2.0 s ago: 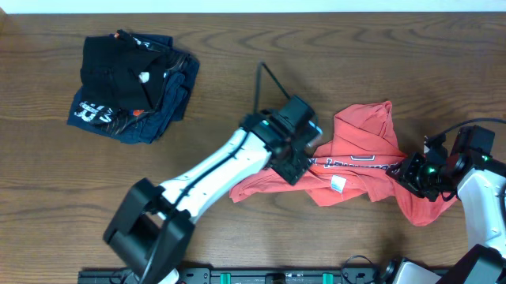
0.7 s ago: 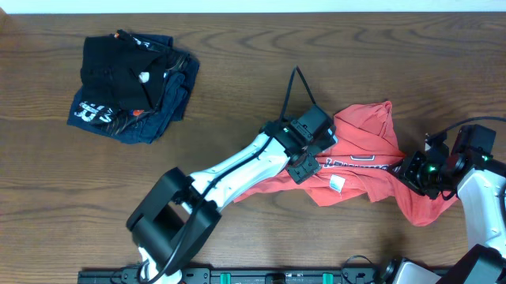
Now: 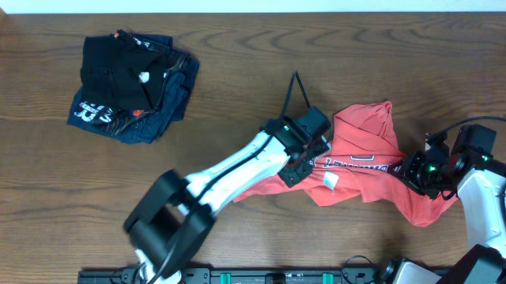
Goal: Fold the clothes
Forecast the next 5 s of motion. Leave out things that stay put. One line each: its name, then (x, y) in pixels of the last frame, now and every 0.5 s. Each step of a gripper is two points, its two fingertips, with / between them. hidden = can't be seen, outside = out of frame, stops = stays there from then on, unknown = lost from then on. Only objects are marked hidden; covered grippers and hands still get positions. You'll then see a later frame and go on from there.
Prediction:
robot's left gripper: (291, 166)/(292, 166) (283, 141)/(284, 142) (281, 143)/(282, 144) (280, 144)/(280, 145) (279, 144)/(280, 145) (280, 144)/(281, 144) (280, 144)/(281, 144) (280, 144)/(281, 144) (280, 143)/(280, 144) (279, 143)/(280, 144) (291, 140)/(291, 141)
robot's right gripper: (388, 168)/(395, 174) (371, 168)/(379, 173) (328, 178)/(338, 178) (349, 169)/(350, 169) (343, 195)/(356, 196) (338, 194)/(345, 194) (352, 170)/(352, 170) (365, 170)/(365, 170) (336, 184)/(350, 183) (320, 189)/(334, 186) (322, 190)/(339, 186)

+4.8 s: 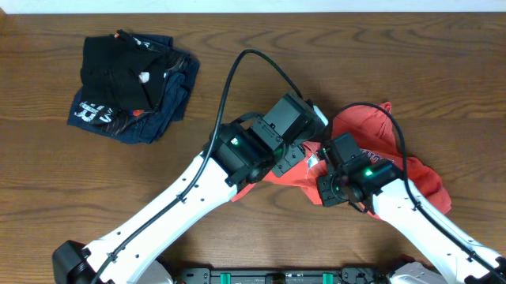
red t-shirt: (353, 163) (352, 162) (350, 161) (348, 160) (345, 159) (341, 159) (340, 159) (339, 158) (338, 159) (336, 161) (335, 163)
robot's left gripper: (287, 137)/(287, 138) (291, 142)/(291, 142) (287, 134)/(288, 135) (293, 118)/(294, 119) (294, 114)/(295, 115) (285, 108)/(286, 109) (285, 109)/(285, 110) (278, 112)/(279, 113) (270, 117)/(271, 118) (258, 134)/(259, 135) (265, 132)/(265, 133)
robot's right gripper: (319, 191)/(335, 186) (333, 184)/(348, 183) (321, 188)/(336, 185) (315, 187)/(332, 181) (323, 176)/(343, 172) (324, 187)/(346, 185) (318, 180)/(329, 179) (352, 177)/(352, 177) (394, 157)/(394, 157) (358, 164)/(358, 164) (330, 177)/(340, 177)

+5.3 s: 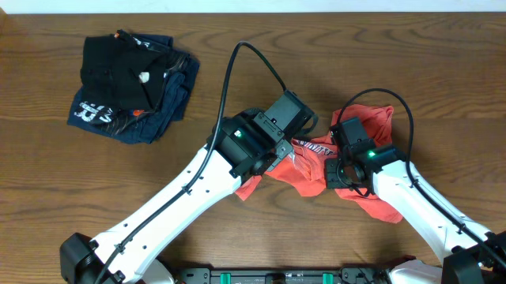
red t-shirt: (335, 163) (335, 163) (337, 163) (357, 129) (360, 152) (362, 160) (362, 145) (236, 155) (181, 151) (241, 131) (239, 113)
robot's left gripper: (265, 132)/(265, 133) (265, 132)/(265, 133) (261, 131)/(261, 132) (246, 94)/(247, 95) (201, 98)/(203, 99) (247, 55)/(248, 56) (195, 97)/(197, 98) (141, 91)/(144, 92) (162, 71)/(164, 72) outside outside
robot's right gripper: (328, 176)/(344, 176) (341, 163)/(342, 163) (375, 155)/(375, 155) (489, 116)/(489, 116) outside outside outside outside (445, 64)/(461, 65) (374, 108)/(394, 98) (287, 135)/(304, 113)

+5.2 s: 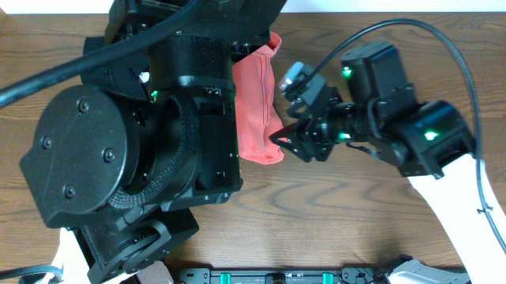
red t-shirt: (233, 106) (246, 104) (317, 83) (400, 140) (399, 181) (342, 127) (335, 125) (333, 139) (333, 142) (333, 142) (341, 141)
robot's left gripper: outside outside outside (254, 83)/(256, 84) (252, 106)/(254, 107) (195, 7)/(197, 8) (244, 16)/(245, 17) (226, 11)/(246, 22) (210, 50)/(238, 63) (217, 78)/(243, 89) (218, 80)/(243, 90)
robot's right gripper: (271, 138)/(286, 115) (265, 127)/(265, 127) (484, 94)/(484, 94) outside outside outside (451, 25)/(451, 25) (415, 22)/(446, 33) (441, 92)/(473, 108) (406, 142)/(423, 150) (411, 163)/(411, 163)

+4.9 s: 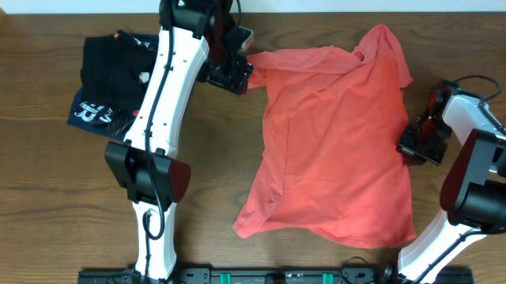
red t-shirt: (334, 142) (385, 132) (385, 132) (385, 132) (384, 131) (370, 126) (355, 121) (363, 120) (369, 120) (372, 119) (378, 118)
robot's left gripper: (218, 80)/(243, 90) (218, 78)/(244, 89) (235, 74)/(260, 85) (256, 52)/(275, 64) (264, 76)/(265, 77) (229, 59)/(230, 60) (222, 61)/(223, 62) (217, 51)/(219, 52) (215, 62)/(218, 63) (231, 74)/(233, 75) (244, 79)/(247, 80)
robot's right gripper: (406, 163)/(406, 163) (487, 127)/(501, 136) (445, 122)/(462, 137) (399, 112)/(416, 122) (401, 103)/(422, 112) (370, 137)/(390, 144) (389, 165)/(389, 165) (451, 150)/(452, 151) (465, 146)/(465, 146) (461, 149)/(461, 149) (489, 122)/(489, 123)

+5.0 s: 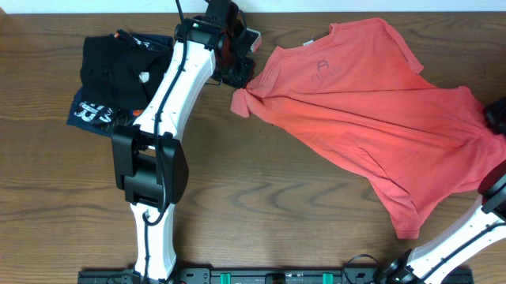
red t-shirt: (378, 118) (379, 118) (379, 118) (379, 118) (379, 118) (379, 118) (379, 118) (383, 116) (401, 118) stops
robot's left gripper: (244, 79)/(247, 80) (245, 79)/(248, 80) (244, 79)/(248, 80) (244, 78)/(248, 80) (244, 78)/(248, 80) (244, 76)/(249, 79) (244, 76)/(250, 79) (243, 76)/(250, 79) (243, 76)/(250, 79) (252, 111)/(265, 116) (266, 139)/(267, 140)
robot's right gripper: (489, 122)/(489, 123) (503, 135)/(504, 137) (484, 180)/(494, 198) (482, 183)/(482, 183) outside (502, 167)/outside (490, 170)/(494, 177) outside outside (504, 145)/outside outside

